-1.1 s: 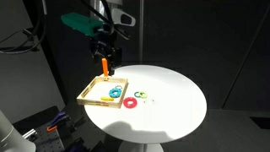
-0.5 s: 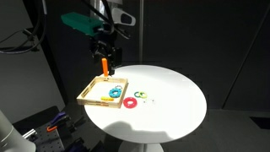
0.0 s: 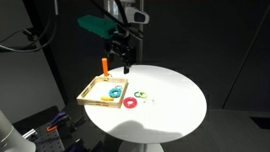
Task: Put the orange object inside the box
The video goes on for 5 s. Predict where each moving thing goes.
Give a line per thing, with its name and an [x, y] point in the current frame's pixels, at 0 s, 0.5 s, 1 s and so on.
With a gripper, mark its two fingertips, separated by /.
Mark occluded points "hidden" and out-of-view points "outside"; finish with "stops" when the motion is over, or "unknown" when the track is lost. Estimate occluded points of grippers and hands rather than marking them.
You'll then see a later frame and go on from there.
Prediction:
red ring: [130, 103] [130, 103] [130, 103] [130, 103] [130, 103] [130, 103] [130, 103] [130, 103] [130, 103] [131, 95] [132, 87]
gripper: [125, 74]/[112, 64] [141, 80]/[129, 71] [145, 87]/[134, 79] [145, 87]/[134, 79] [143, 92]/[133, 85] [140, 100]/[130, 93] [139, 106]/[129, 99] [140, 109]/[130, 102] [139, 108]/[131, 103] [138, 106]/[135, 104] [139, 92]/[136, 90]

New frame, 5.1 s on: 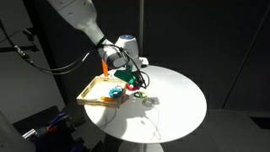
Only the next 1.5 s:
red ring: [132, 86] [120, 81] [114, 86] [114, 87]
gripper: [139, 90]/[135, 88] [125, 80]/[122, 77] [118, 76]/[110, 70] [119, 73]/[108, 65]

